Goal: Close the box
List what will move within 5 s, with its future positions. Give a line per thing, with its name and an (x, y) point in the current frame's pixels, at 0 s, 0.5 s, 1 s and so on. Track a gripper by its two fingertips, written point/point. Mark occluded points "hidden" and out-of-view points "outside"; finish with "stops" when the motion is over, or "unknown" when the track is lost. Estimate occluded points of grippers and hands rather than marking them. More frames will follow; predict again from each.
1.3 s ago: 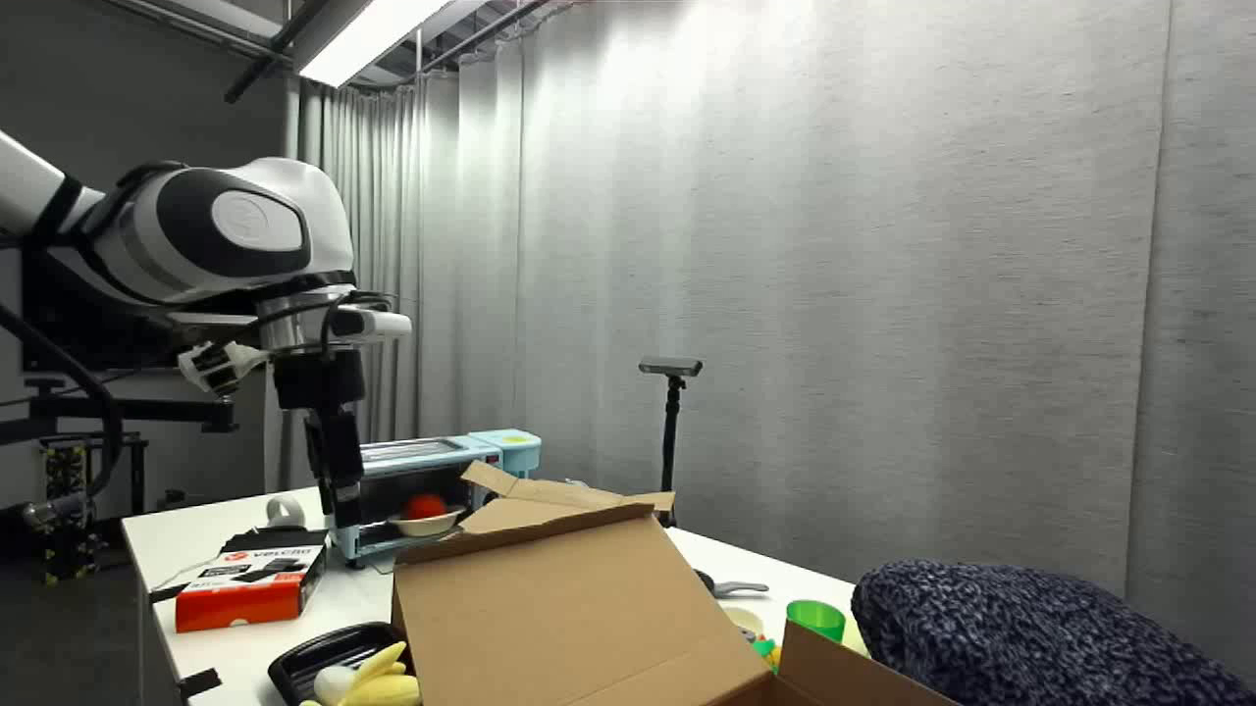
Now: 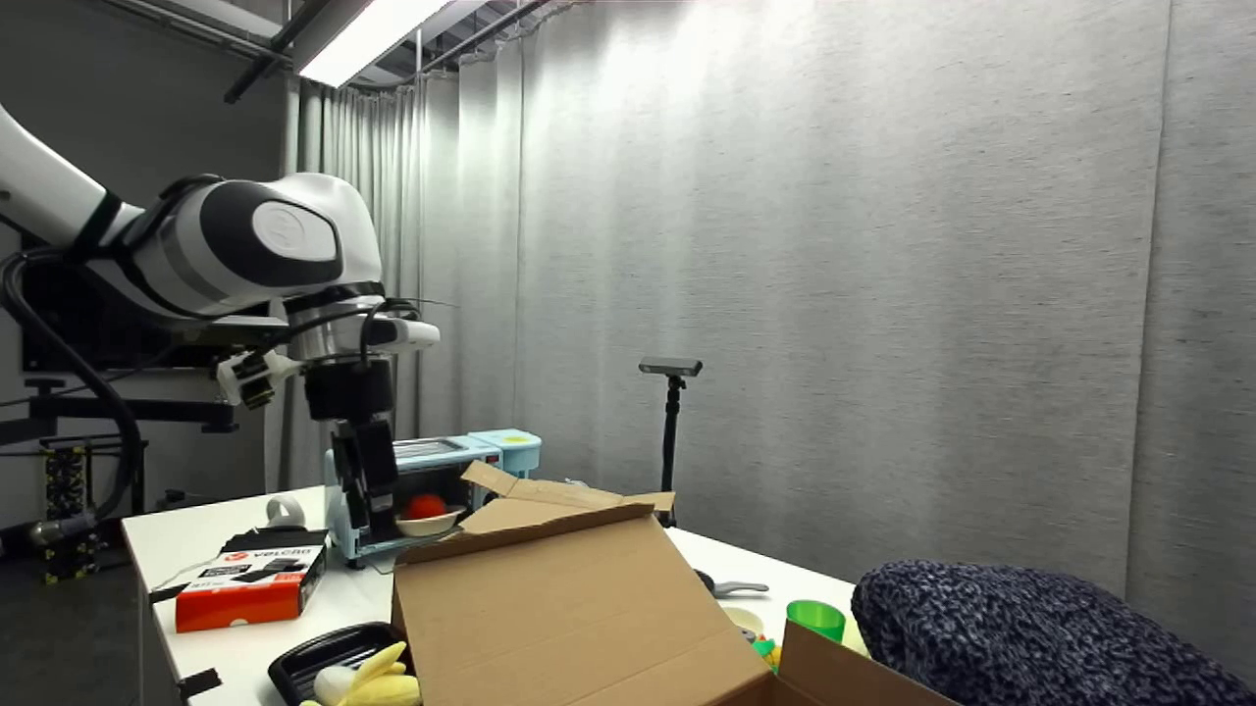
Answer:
large cardboard box with blue-edged lid: (638, 631) (652, 634) (683, 639) (684, 640) (685, 641) (683, 640) (683, 636) (683, 635) (683, 633) (660, 630) (638, 628)
gripper: (386, 531)/(366, 523) (483, 542)/(457, 539) (512, 549)/(496, 550) (523, 521)/(501, 529) (534, 545)/(515, 547) (526, 516)/(511, 505) (523, 545)/(506, 534) (521, 583)/(507, 578) (523, 582)/(520, 582) (528, 571)/(528, 571) (510, 610)/(510, 609)

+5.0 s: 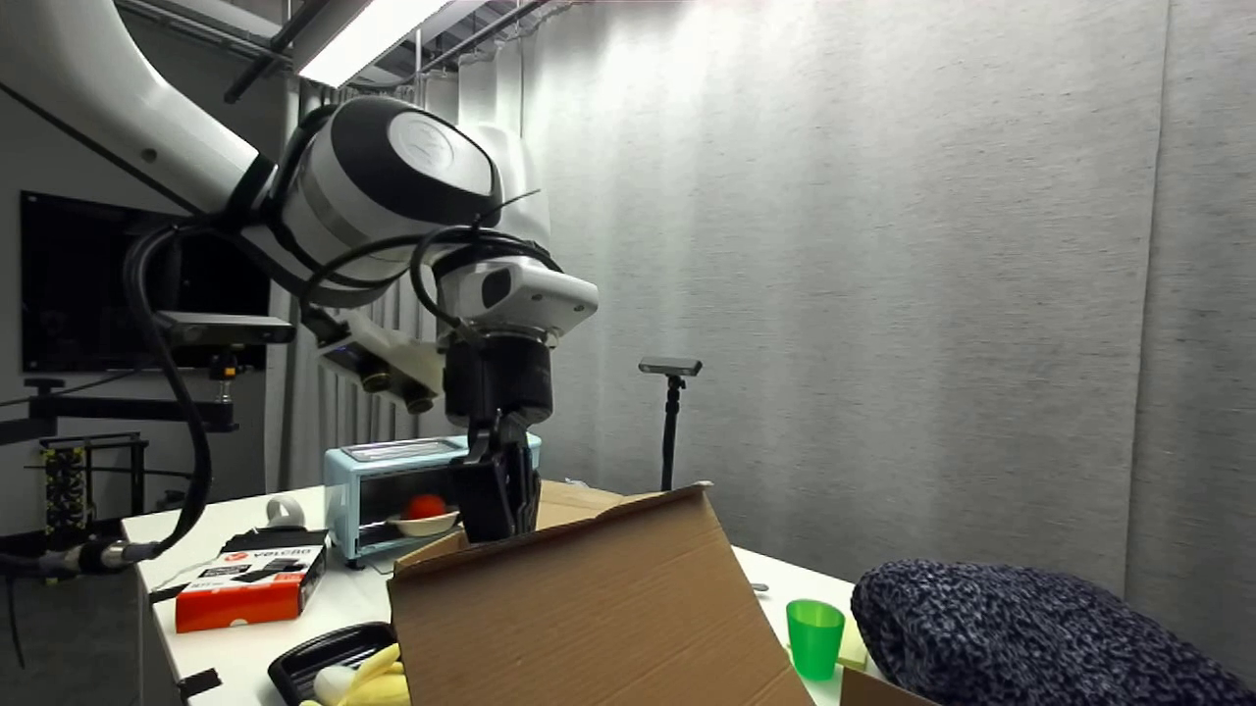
large cardboard box with blue-edged lid: (638, 628) (634, 630) (656, 626) (682, 622) (736, 624) (769, 628) (779, 625) (796, 624) (812, 630) (870, 650) (958, 696)
gripper: (510, 610)/(510, 609) (509, 565)/(509, 565) (565, 586)/(565, 586) (625, 533)/(624, 533) (607, 644)/(607, 644) outside outside (625, 540)/(625, 540) (612, 603)/(612, 602) outside (687, 552)/(686, 551)

